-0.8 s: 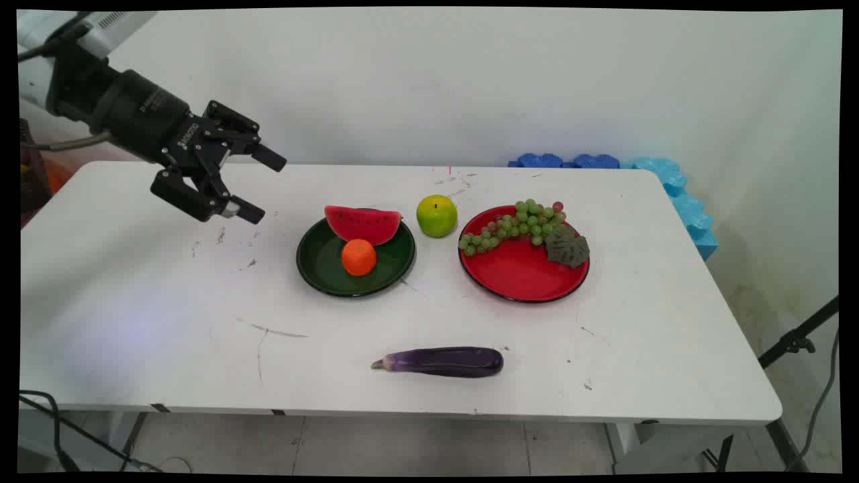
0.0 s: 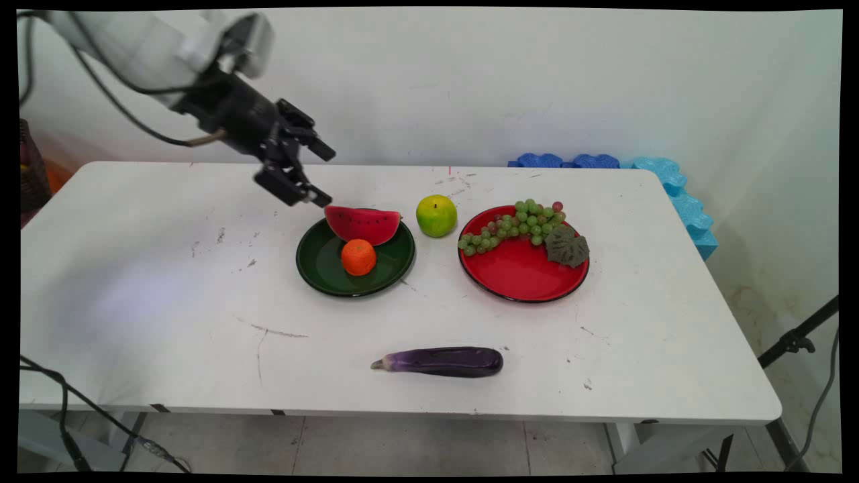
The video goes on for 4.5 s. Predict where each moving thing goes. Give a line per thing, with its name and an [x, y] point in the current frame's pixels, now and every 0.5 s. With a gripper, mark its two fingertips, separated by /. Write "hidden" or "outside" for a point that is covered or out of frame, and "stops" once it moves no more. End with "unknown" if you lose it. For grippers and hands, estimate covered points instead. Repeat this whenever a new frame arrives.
orange fruit: [358, 258] [358, 258] [358, 258] [358, 258] [358, 258] [360, 258] [374, 228] [405, 222] [422, 265] [432, 297]
black robot gripper: [329, 203]/[333, 156] [340, 222]/[343, 178] [350, 242]/[353, 201] [354, 262]/[357, 221] [358, 263]/[360, 241] [360, 262]/[361, 241] [373, 232]/[374, 211] [403, 225]/[403, 203] [420, 270]/[420, 246] [431, 303]/[431, 278]

